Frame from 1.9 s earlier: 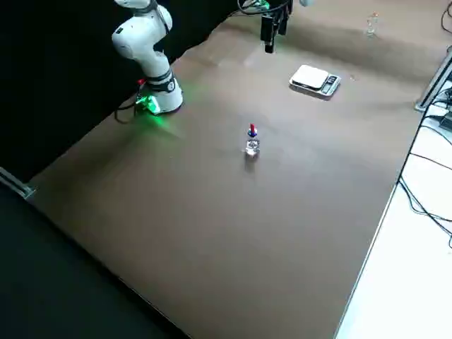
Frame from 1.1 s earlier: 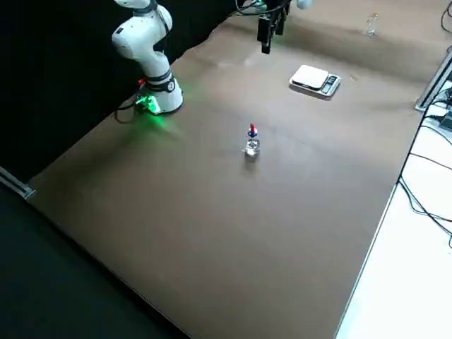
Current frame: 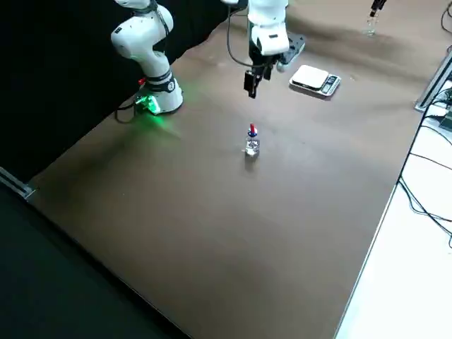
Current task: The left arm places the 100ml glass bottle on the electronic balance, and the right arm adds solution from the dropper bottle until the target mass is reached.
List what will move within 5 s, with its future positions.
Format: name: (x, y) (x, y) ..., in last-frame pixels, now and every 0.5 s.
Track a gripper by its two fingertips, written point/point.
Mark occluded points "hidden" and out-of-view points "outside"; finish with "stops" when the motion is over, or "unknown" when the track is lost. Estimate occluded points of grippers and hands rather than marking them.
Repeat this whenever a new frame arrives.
clear glass bottle with orange rim: (371, 25) (371, 25) (371, 25) (371, 25) (366, 25) (361, 26) (354, 28) (335, 43) (324, 54) (319, 62) (314, 68)
robot's left gripper: (373, 13)/(380, 7) (371, 17)/(378, 10) (371, 19)/(376, 15) (372, 19)/(375, 15) (372, 19)/(376, 15) (374, 13)/(377, 9) (355, 22)/(358, 18) (333, 39)/(336, 35) (321, 51)/(324, 46) (316, 56)/(319, 51) (317, 58)/(320, 54)
robot's right gripper: (253, 96)/(266, 79) (250, 111)/(261, 97) (248, 122)/(259, 110) (247, 128)/(256, 119) (248, 130)/(256, 120) (249, 129)/(255, 122) (249, 130)/(255, 123) (249, 130)/(254, 125) stops

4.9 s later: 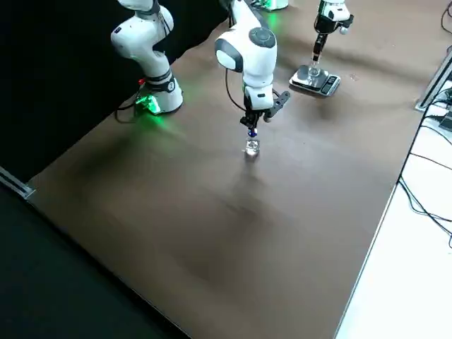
glass dropper with red bulb: (252, 135) (252, 135) (252, 135) (252, 134) (252, 130) (253, 124) (253, 118) (257, 109) (261, 99) (272, 85) (282, 71)
robot's left gripper: (317, 58)/(319, 54) (320, 57)/(324, 49) (349, 32)/(351, 25) outside outside outside outside outside outside outside outside
robot's right gripper: (252, 129)/(253, 127) (252, 128)/(253, 127) (252, 128)/(253, 127) (252, 128)/(254, 126) (252, 125)/(254, 123) (253, 118)/(256, 115) (253, 113)/(255, 110) (253, 108)/(255, 105) (262, 93)/(264, 91) (272, 78)/(274, 76) (282, 64)/(285, 62)

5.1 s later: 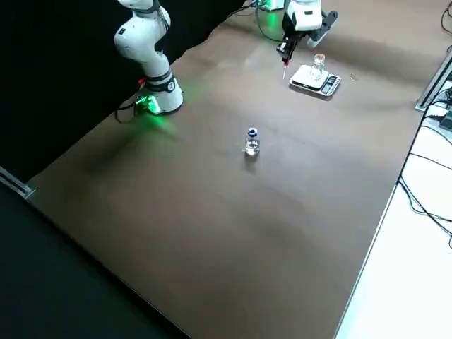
glass dropper with red bulb: (285, 68) (296, 51) (307, 36) (312, 36) (318, 37) (321, 38) (321, 41) stops
robot's right gripper: (285, 60)/(287, 58) (295, 41)/(297, 38) (306, 27)/(308, 24) (316, 24)/(318, 22) (319, 24)/(322, 21) (320, 30)/(323, 28) (320, 33)/(323, 31) (320, 37)/(322, 35) (320, 36)/(321, 36) (320, 36)/(321, 35) (324, 33)/(325, 32)

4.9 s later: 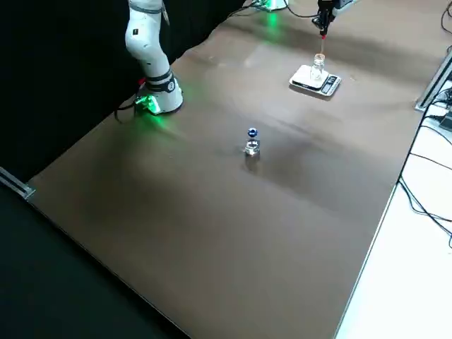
glass dropper with red bulb: (323, 42) (315, 45) (307, 49) (294, 61) (269, 91) (258, 106) (256, 112) (256, 115) (255, 115) (254, 117) (254, 119)
robot's right gripper: (323, 34)/(324, 33) (327, 32)/(328, 31) (319, 34)/(320, 34) (295, 55)/(296, 55) (271, 84)/(272, 83) (257, 99)/(258, 98) (255, 107)/(255, 106) (257, 108)/(258, 107) (255, 109)/(256, 108) stops

